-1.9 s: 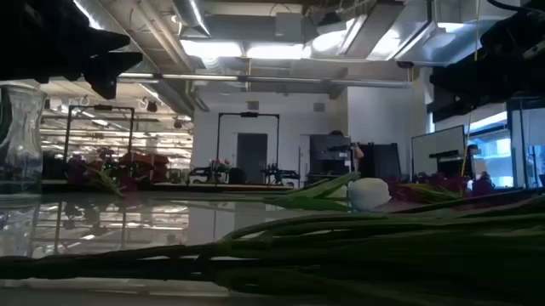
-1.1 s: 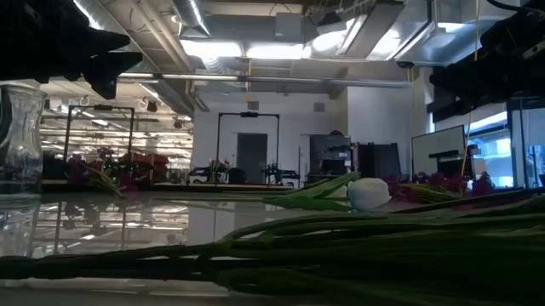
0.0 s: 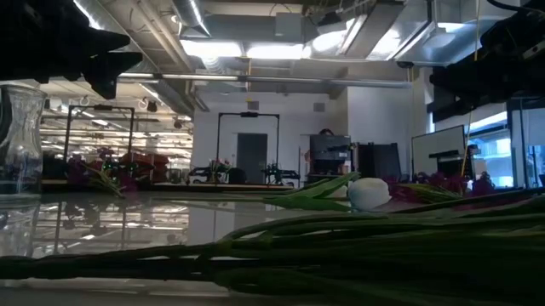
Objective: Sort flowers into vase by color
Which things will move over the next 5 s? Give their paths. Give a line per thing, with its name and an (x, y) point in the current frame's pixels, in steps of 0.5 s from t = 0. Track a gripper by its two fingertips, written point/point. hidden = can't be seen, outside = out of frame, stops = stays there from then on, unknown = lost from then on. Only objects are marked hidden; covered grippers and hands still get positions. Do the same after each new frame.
left gripper: (130, 39)/(142, 57) (130, 39)/(142, 57) outside outside outside outside (212, 83)/(235, 84) (147, 116)/(168, 118) (95, 146)/(114, 148) (99, 163)/(113, 164) (103, 180)/(113, 180)

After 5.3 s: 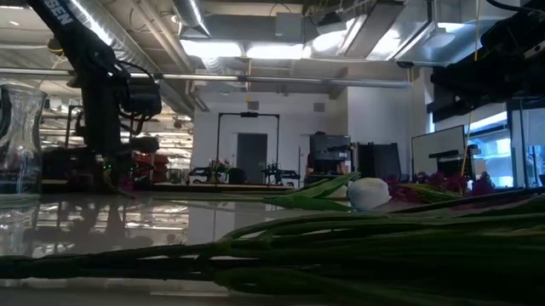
right gripper: (430, 78)/(427, 108) (426, 70)/(427, 107) (425, 53)/(428, 89) (434, 9)/(433, 18) outside outside outside outside outside outside outside

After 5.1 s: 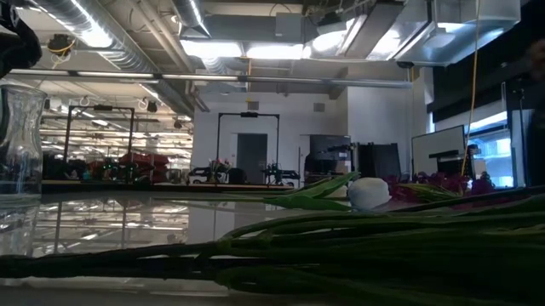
long-stemmed purple flower bunch: (358, 253) (358, 253) (358, 253) (358, 253) (358, 253) (358, 253) (358, 253) (357, 254) (349, 236) (312, 134) (276, 32)
right gripper: outside outside outside outside outside (282, 27)/(284, 31) (349, 75)/(358, 77) (444, 161)/(462, 158) (460, 251)/(485, 238) outside outside

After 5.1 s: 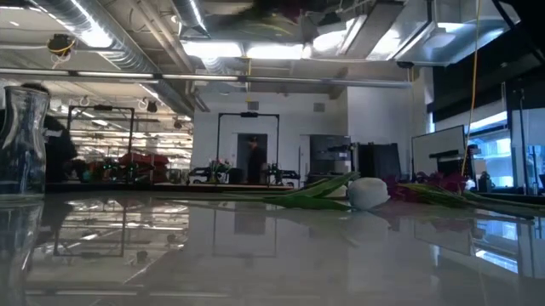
long-stemmed purple flower bunch: (268, 12) hidden hidden (245, 10) hidden hidden hidden hidden hidden hidden hidden

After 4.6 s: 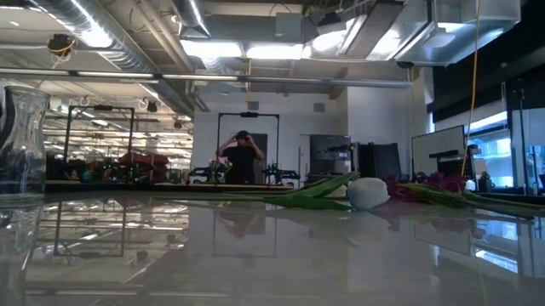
small purple flower bunch: hidden hidden hidden hidden hidden hidden (10, 24) (40, 26) (55, 27) (52, 26) (49, 24)
long-stemmed purple flower bunch: hidden hidden hidden hidden hidden hidden (19, 22) (49, 24) (63, 25) (62, 24) (58, 23)
blue textured glass vase: hidden hidden hidden hidden hidden hidden (20, 136) (35, 138) (45, 139) stops
left gripper: outside outside outside outside outside outside outside outside (60, 34)/(75, 37) (53, 23)/(69, 27) (47, 17)/(66, 20)

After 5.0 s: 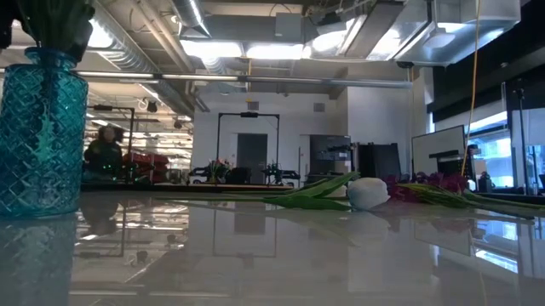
magenta flower bunch: (436, 190) (436, 190) (436, 190) (436, 190) (436, 190) (426, 185) (316, 44) hidden hidden (188, 3) (188, 3)
right gripper: outside outside outside (366, 88)/(397, 88) (427, 201)/(452, 196) (427, 202)/(435, 201) (316, 49)/(324, 49) outside outside outside outside

